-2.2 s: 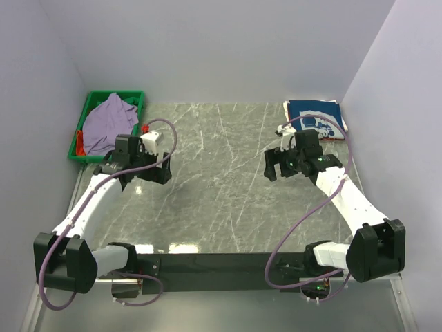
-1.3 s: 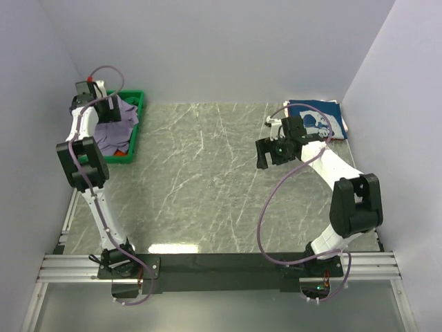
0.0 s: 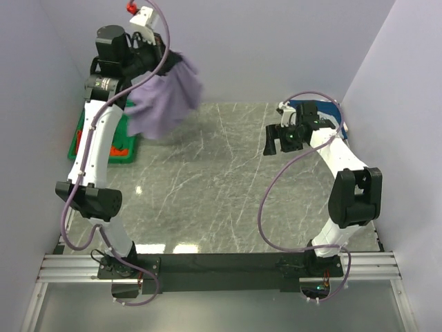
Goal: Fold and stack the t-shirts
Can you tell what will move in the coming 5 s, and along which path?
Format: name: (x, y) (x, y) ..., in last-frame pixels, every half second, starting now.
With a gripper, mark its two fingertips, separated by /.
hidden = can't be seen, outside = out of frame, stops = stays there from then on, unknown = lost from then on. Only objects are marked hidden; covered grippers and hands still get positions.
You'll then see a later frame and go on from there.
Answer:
purple t-shirt: (163, 98) (219, 149) (218, 190) (218, 190) (218, 188) (218, 185) (215, 180) (206, 175) (206, 176) (222, 175) (237, 174)
robot's left gripper: (178, 56)/(178, 56) (164, 124)/(175, 125) (191, 160)/(199, 169) (245, 190)/(244, 205) (257, 202)/(255, 209) (257, 199)/(257, 199) (205, 112)/(205, 112) (153, 128)/(153, 128) (148, 131)/(148, 131) (147, 143)/(147, 143) (150, 156)/(150, 156)
robot's right gripper: (264, 153)/(282, 150) (279, 152)/(297, 151) (282, 168)/(299, 166) (298, 168)/(312, 173) (298, 170)/(312, 176) (298, 170)/(312, 176) (296, 168)/(310, 174) (259, 184)/(271, 183) (242, 205)/(253, 200) (284, 189)/(284, 189) (294, 150)/(310, 143)

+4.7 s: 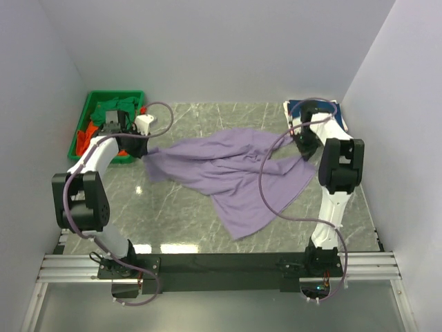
purple t-shirt: (238, 174) (237, 174) (237, 174) (242, 173) (242, 169) (242, 168) (242, 168) (242, 174) (233, 183) (233, 186) (233, 190)
robot's left gripper: (147, 153)/(147, 153) (148, 148)/(152, 148) (145, 158)/(151, 160) (153, 182)/(155, 183) (160, 179)/(164, 186) (178, 159)/(178, 159) (165, 155)/(171, 158) (178, 175)/(179, 175) (148, 219)/(148, 220) (179, 134)/(184, 139) (175, 163)/(175, 164)
robot's right gripper: (305, 161)/(305, 161) (281, 167)/(292, 161) (251, 224)/(258, 215) (284, 217)/(284, 217) (298, 205)/(298, 205) (296, 183)/(296, 183) (296, 188)/(296, 188) (303, 212)/(303, 212) (297, 221)/(297, 221) (288, 168)/(293, 162) (284, 182)/(286, 180)

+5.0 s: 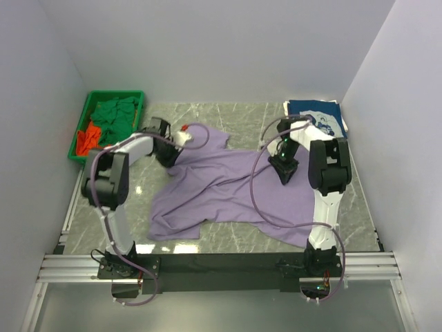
purple t-shirt: (233, 190) (227, 194) (227, 194) (227, 194) (226, 193) (226, 168) (213, 131) (210, 131) (221, 171) (222, 193) (221, 192)
robot's left gripper: (172, 167)/(173, 167) (155, 149)/(163, 155) (160, 140)/(171, 146) (159, 138)/(173, 144) (166, 136)/(175, 141) (164, 122)/(164, 122) (120, 63)/(120, 63) (52, 77)/(52, 77) (8, 58)/(8, 58) (134, 133)/(134, 133) (149, 129)/(149, 129)
robot's right gripper: (283, 185)/(285, 183) (277, 162)/(284, 158) (298, 164)/(308, 160) (299, 164)/(306, 161) (302, 163)/(302, 163) (301, 131)/(301, 131) (330, 92)/(330, 92) (394, 100)/(394, 100) (431, 81)/(431, 81) (315, 130)/(315, 130) (300, 131)/(300, 131)

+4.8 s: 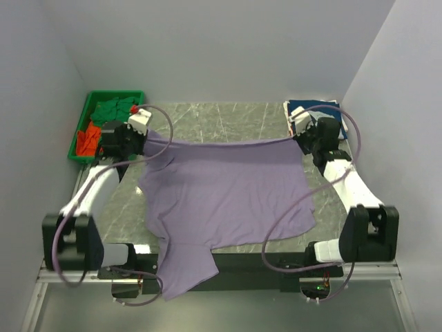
purple t-shirt: (220, 199) (221, 181) (220, 181) (219, 185) stops
robot's left gripper: (145, 137)/(145, 137) (152, 107)/(152, 107) (158, 110)/(158, 110) (156, 136)/(156, 136) (150, 138)/(157, 143) (157, 148)/(164, 151) (164, 159)/(173, 165) (171, 164)/(171, 164) (174, 176)/(179, 181) (162, 152)/(167, 154) (156, 145)/(161, 147)
robot's right gripper: (301, 138)/(301, 138) (299, 117)/(299, 117) (296, 120)/(296, 120) (302, 137)/(302, 137) (302, 135)/(305, 131) (284, 155)/(285, 153) (285, 157)/(286, 155) (285, 155)/(287, 153) (286, 156)/(287, 154) (283, 149)/(284, 147) (286, 153)/(287, 152)

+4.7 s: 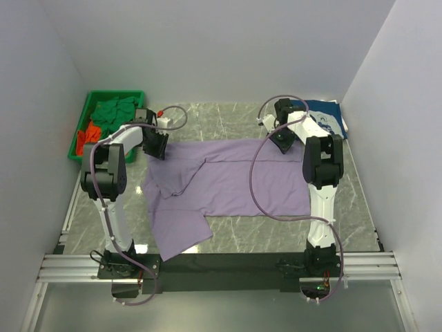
purple t-shirt: (219, 187) (218, 183) (218, 179) (218, 178) (218, 178) (218, 179) (218, 183) stops
robot's left gripper: (159, 157)/(164, 158) (155, 139)/(163, 141) (175, 148)/(185, 152) (182, 160)/(190, 163) (192, 166)/(198, 169) (158, 173)/(166, 177) (151, 188)/(160, 193) (143, 196)/(149, 207) (142, 207)/(147, 219) stops
robot's right gripper: (284, 154)/(285, 152) (283, 149)/(286, 146) (281, 148)/(286, 144) (283, 152)/(288, 148) (288, 155)/(291, 153) (285, 179)/(286, 178) (286, 183)/(291, 178) (297, 207)/(300, 202) (302, 217)/(305, 210) (300, 213)/(303, 205) (300, 215)/(302, 209)

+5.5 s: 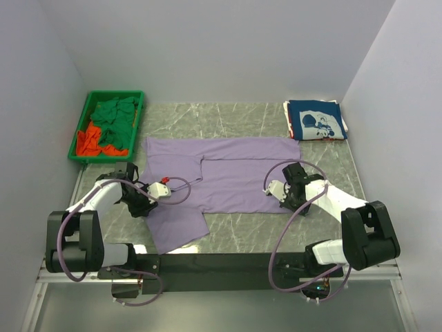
purple t-shirt: (218, 183) (217, 186) (217, 183) (218, 173) (219, 168) (219, 167) (219, 167) (219, 167) stops
robot's left gripper: (146, 208)/(147, 215) (144, 214)/(144, 214) (143, 204)/(143, 204) (146, 186)/(146, 186) (148, 168)/(148, 168) (141, 164)/(146, 169) (162, 194)/(165, 202) (167, 194)/(169, 202) (169, 158)/(169, 158) (172, 149)/(172, 149) (173, 150)/(173, 150)
robot's right gripper: (302, 212)/(302, 212) (304, 213)/(304, 213) (309, 198)/(309, 198) (309, 177)/(309, 177) (302, 161)/(302, 161) (300, 156)/(304, 151) (296, 174)/(299, 172) (295, 174)/(298, 172) (295, 169)/(298, 167) (294, 164)/(297, 162) (294, 165)/(297, 162)

